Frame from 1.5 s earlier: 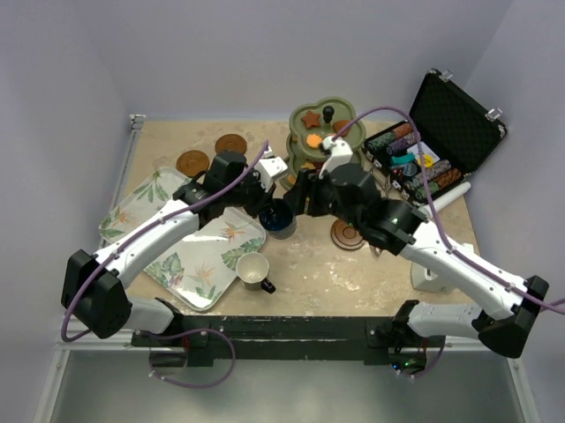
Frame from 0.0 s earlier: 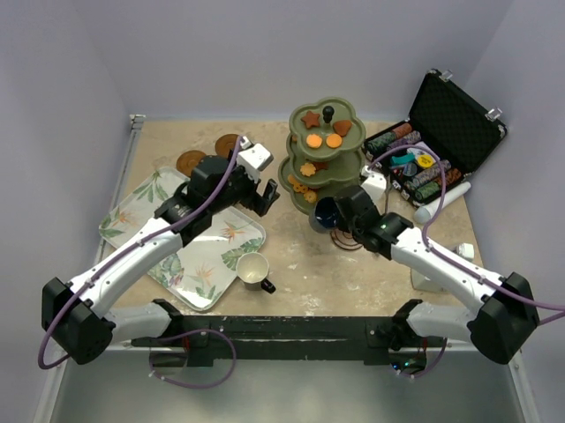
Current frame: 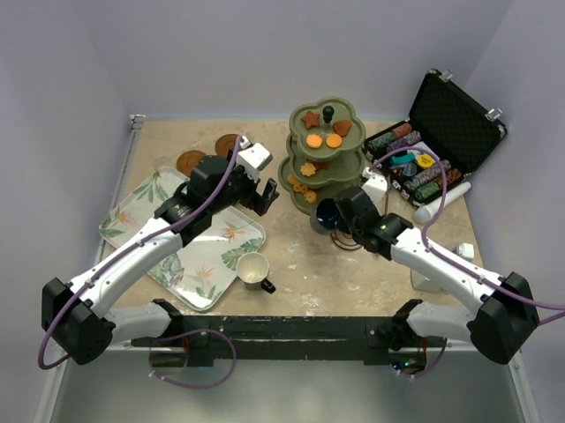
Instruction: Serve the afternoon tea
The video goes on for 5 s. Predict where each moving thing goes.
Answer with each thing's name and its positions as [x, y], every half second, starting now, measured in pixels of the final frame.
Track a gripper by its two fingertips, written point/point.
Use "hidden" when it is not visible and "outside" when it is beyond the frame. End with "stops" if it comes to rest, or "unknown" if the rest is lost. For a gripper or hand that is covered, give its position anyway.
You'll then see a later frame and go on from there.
dark blue mug: [326, 216] [335, 219] [344, 222] [352, 226] stops
pink mug: hidden hidden hidden hidden [230, 184] [230, 184] [230, 184] [230, 184] [230, 186] [222, 183] [214, 171]
round wooden coaster: [230, 146] [230, 146] [230, 146] [230, 146] [230, 146] [230, 146] [230, 146] [233, 150] [243, 159] [258, 179] [265, 196]
robot's left gripper: [255, 172]/[278, 193] [248, 171]/[273, 191] [247, 171]/[272, 191] [245, 171]/[271, 190] [221, 161]/[250, 174] [218, 126]/[239, 129] [237, 143]/[249, 147] [241, 151]/[247, 153] [251, 163]/[256, 165] [261, 189]/[265, 190] [269, 204]/[273, 205]
robot's right gripper: [344, 217]/[345, 217] [368, 225]/[369, 225] [368, 227]/[369, 227] [364, 225]/[372, 229] [356, 210]/[381, 223] [358, 183]/[386, 196] [354, 176]/[383, 186] [354, 175]/[383, 185] [356, 180]/[385, 189] [354, 181]/[383, 189] [353, 184]/[382, 192]

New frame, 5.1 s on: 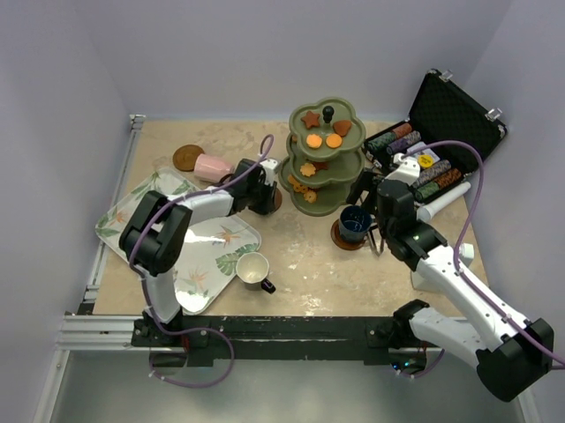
round wooden coaster: [267, 199] [270, 210] [273, 221] [276, 231] [277, 231] [278, 232] [285, 233] [291, 235] [298, 237] [305, 238] [310, 240]
robot's left gripper: [272, 208]/[275, 209] [282, 237]/[286, 240] [240, 176]/[263, 186] [187, 159]/[218, 162] [187, 161]/[217, 164] stops
robot's right gripper: [353, 185]/[382, 193] [349, 188]/[377, 195] [312, 196]/[341, 196] [249, 216]/[275, 209] [257, 220]/[276, 216] [262, 226]/[276, 223] [272, 229]/[285, 227] [282, 236]/[295, 235] [296, 235]/[310, 235] [303, 234]/[317, 234] [305, 234]/[319, 234]

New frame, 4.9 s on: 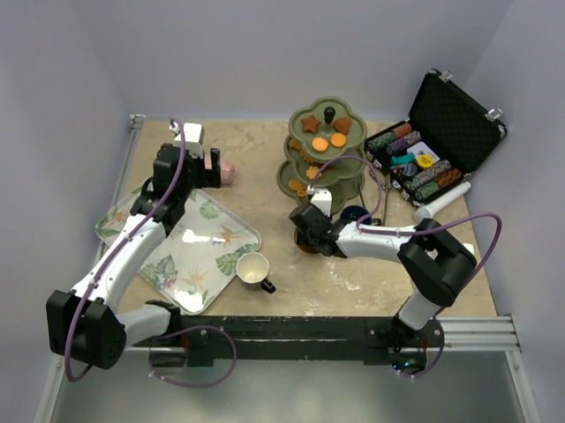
grey mug with cream interior: [253, 271] [253, 271] [253, 271] [254, 272] [257, 270] [259, 266] [263, 262] hidden hidden hidden [311, 224]
robot's left gripper: [189, 163]/[219, 167] [195, 169]/[225, 174] [199, 184]/[227, 189] [195, 187]/[224, 191] stops
robot's right gripper: [304, 234]/[318, 234] [304, 234]/[321, 234] [273, 226]/[299, 220] [258, 257]/[280, 247] [267, 261]/[268, 260] [267, 252]/[271, 248] [261, 244]/[281, 229] [242, 250]/[264, 243] [249, 261]/[251, 260] [267, 251]/[268, 251] [294, 228]/[294, 227]

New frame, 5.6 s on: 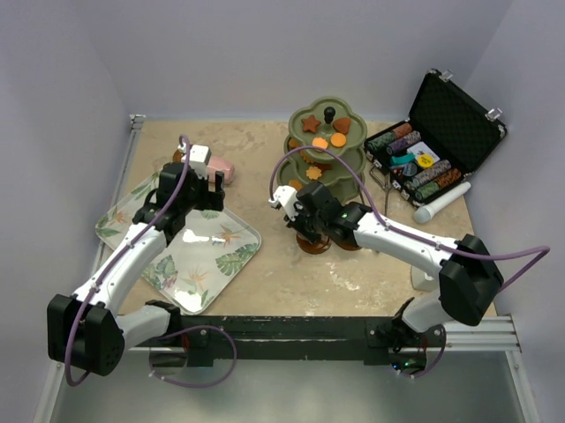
pink mug: [215, 170] [215, 170] [215, 170] [215, 170] [215, 170] [215, 170] [215, 170] [220, 170] [234, 169] [248, 169] [254, 173]
robot's left gripper: [195, 189]/[223, 194] [196, 189]/[224, 194] [196, 189]/[225, 194] [196, 190]/[225, 195] [196, 190]/[225, 195] [196, 189]/[225, 194] [182, 160]/[210, 160] [191, 167]/[212, 165] [218, 161]/[218, 161] [248, 168]/[248, 168] [265, 177]/[265, 177]
robot's right gripper: [300, 231]/[301, 230] [304, 232]/[305, 231] [305, 232]/[305, 231] [306, 231]/[308, 229] [305, 230]/[311, 222] [305, 224]/[315, 212] [300, 198]/[313, 185] [299, 188]/[312, 175] [296, 194]/[309, 180] stops

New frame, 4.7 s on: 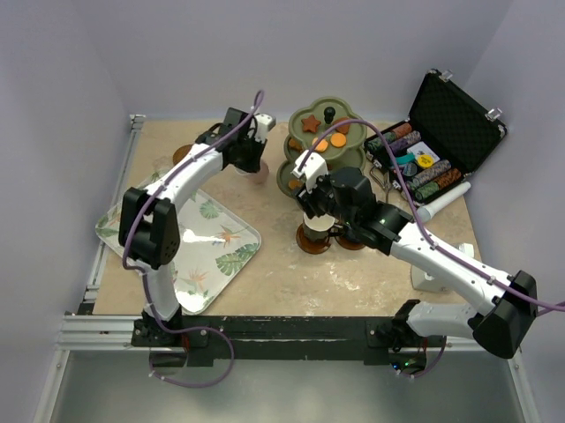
round wooden coaster: [189, 158] [189, 158] [189, 158] [189, 158] [189, 158] [189, 158] [189, 158] [190, 159] [205, 172] [227, 193] [230, 199]
robot's left gripper: [258, 168]/[258, 168] [263, 177]/[263, 177] [259, 181]/[260, 182] [254, 156]/[271, 167] [188, 122]/[220, 128] [193, 151]/[219, 154] [191, 159]/[213, 161] [198, 160]/[212, 163] [213, 178]/[226, 179] [226, 204]/[235, 204] [220, 200]/[236, 200]
robot's right gripper: [296, 196]/[309, 183] [296, 196]/[309, 183] [296, 196]/[309, 183] [296, 196]/[309, 183] [296, 196]/[308, 183] [295, 198]/[307, 184] [293, 200]/[305, 187] [293, 200]/[305, 187] [295, 198]/[307, 184] [294, 199]/[306, 184] [283, 194]/[297, 179]

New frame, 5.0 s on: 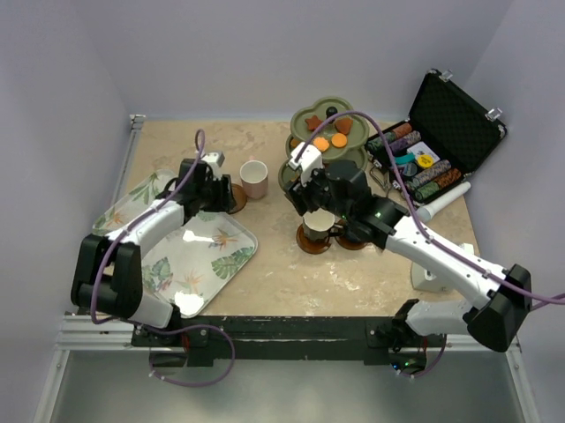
round wooden coaster: [230, 199] [230, 199] hidden [229, 199] [229, 199] [229, 199] [238, 201] [244, 206] [254, 215] [263, 229] [270, 240]
robot's left gripper: [221, 203]/[236, 203] [160, 154]/[191, 148] [140, 164]/[172, 155] [126, 167]/[158, 156] [130, 166]/[161, 155] stops
robot's right gripper: [286, 195]/[300, 180] [213, 184]/[230, 171] [194, 185]/[200, 181] [223, 184]/[229, 181] [214, 181]/[218, 179] [227, 195]/[230, 193] [230, 207]/[233, 205] [238, 218]/[240, 216] [245, 225]/[247, 224] [256, 236]/[259, 234] [251, 232]/[258, 228]

